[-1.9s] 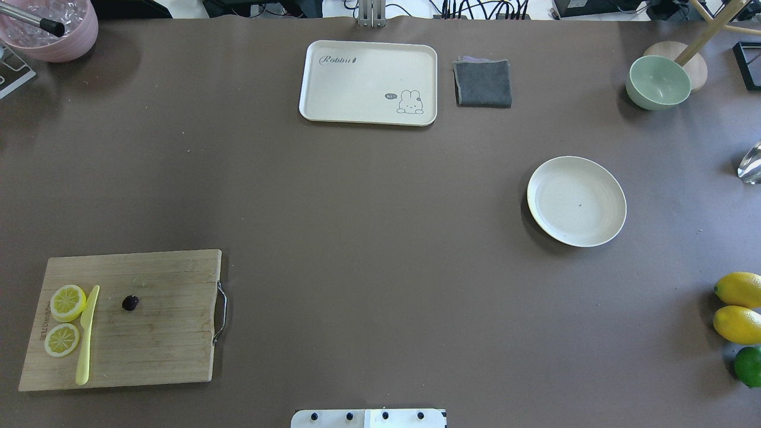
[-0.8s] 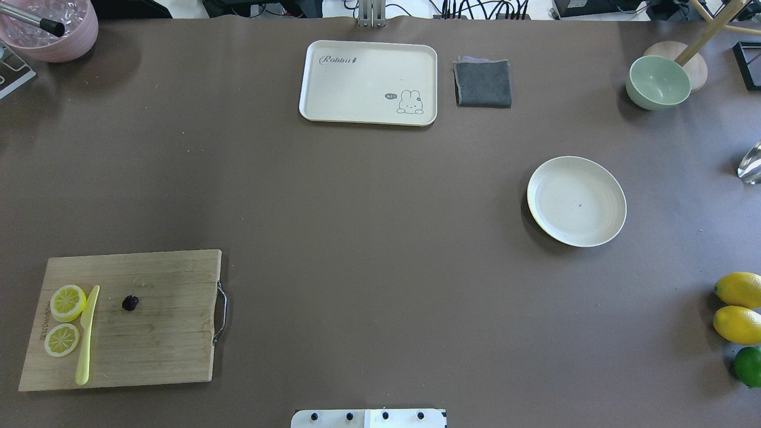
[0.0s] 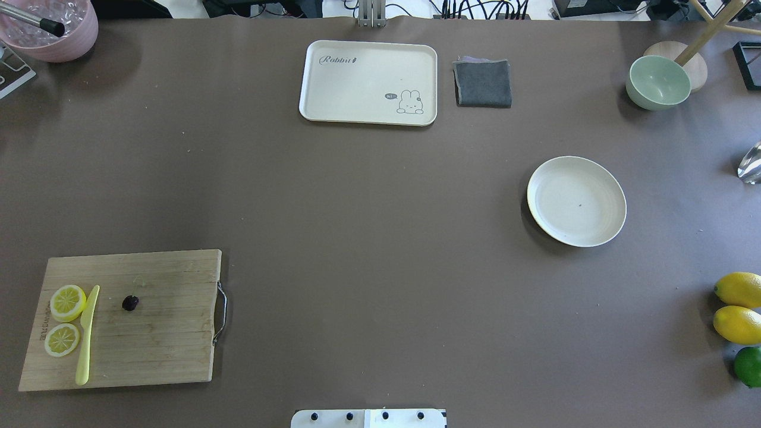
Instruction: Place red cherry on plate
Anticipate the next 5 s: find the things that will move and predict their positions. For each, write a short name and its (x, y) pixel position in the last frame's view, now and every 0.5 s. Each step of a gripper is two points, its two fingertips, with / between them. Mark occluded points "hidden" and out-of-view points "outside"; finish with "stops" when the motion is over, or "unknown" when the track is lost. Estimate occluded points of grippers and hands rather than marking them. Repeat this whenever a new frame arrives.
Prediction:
round white plate: (577, 201) (577, 201) (577, 201) (577, 201) (577, 201) (577, 201) (576, 201) (573, 202) (568, 197) (542, 188) (461, 187)
robot's right gripper: outside outside outside outside (735, 132)/outside (660, 159)/(696, 151) (607, 191)/(642, 184) (596, 197)/(629, 190) (604, 191)/(608, 190) (599, 165)/(601, 165) (514, 153)/(515, 153)

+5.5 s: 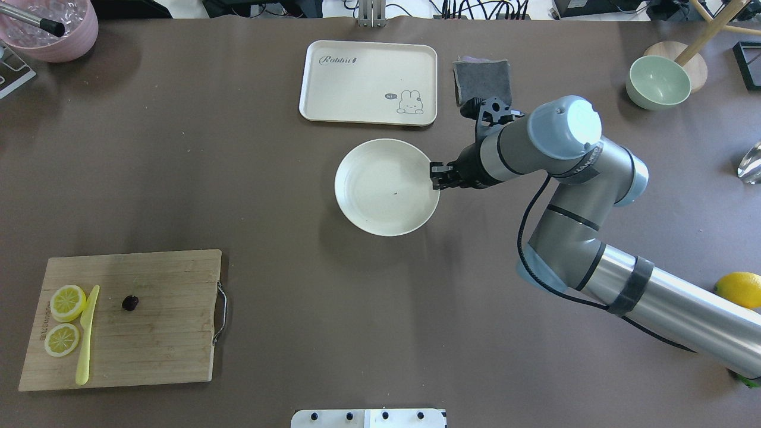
round white plate: (388, 187) (358, 217) (362, 220) stops
robot's left gripper: outside outside outside outside (14, 164)/(57, 169) (84, 227)/(127, 235) (103, 255)/(144, 265) (113, 271)/(149, 281) (123, 275)/(145, 282) (128, 276)/(144, 281) (136, 278)/(137, 278)
robot's right gripper: (435, 185)/(436, 186) (405, 215)/(407, 215) (412, 216)/(414, 216) (410, 196)/(442, 198) (448, 174)/(492, 179) (491, 153)/(535, 157) (514, 147)/(557, 150) (518, 145)/(561, 149) (519, 144)/(563, 148) stops

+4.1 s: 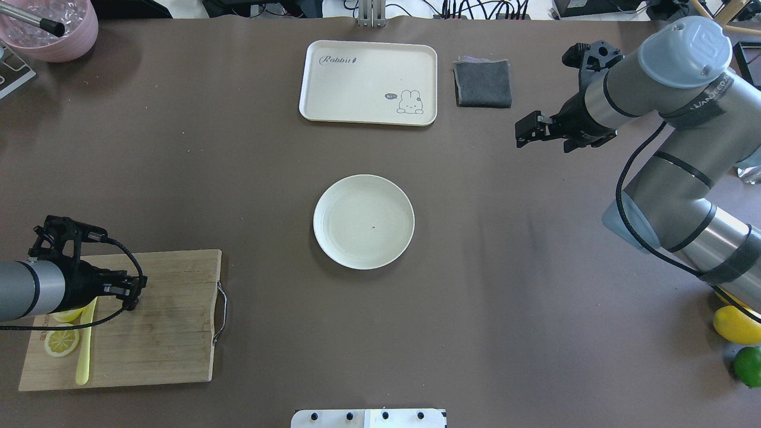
dark red cherry: (131, 303) (132, 302) (133, 301) (139, 289) (174, 251) (268, 232) (332, 235) (358, 246) (358, 238) stops
robot's left gripper: (125, 276)/(145, 281) (129, 276)/(143, 280) (137, 278)/(138, 278) (133, 267)/(134, 267) (176, 217)/(177, 217) (272, 186)/(273, 186) (341, 212)/(342, 212) (360, 222)/(361, 222) (351, 216)/(366, 219) (311, 183)/(356, 188) (177, 116)/(220, 136)
robot's right gripper: (519, 143)/(563, 148) (520, 141)/(564, 146) (522, 139)/(566, 143) (526, 135)/(570, 140) (555, 132)/(598, 136) (601, 131)/(644, 132) (629, 135)/(673, 134) (639, 134)/(682, 133) (640, 133)/(683, 132) (674, 137)/(717, 135) outside

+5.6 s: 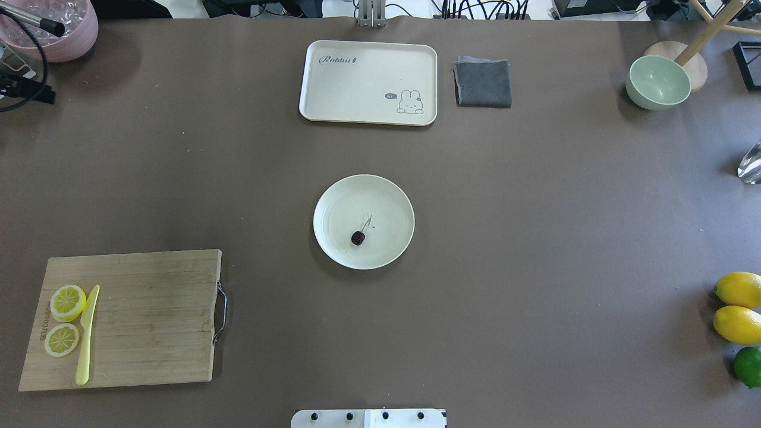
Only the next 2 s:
robot's left gripper: outside/(51, 98) outside outside stops

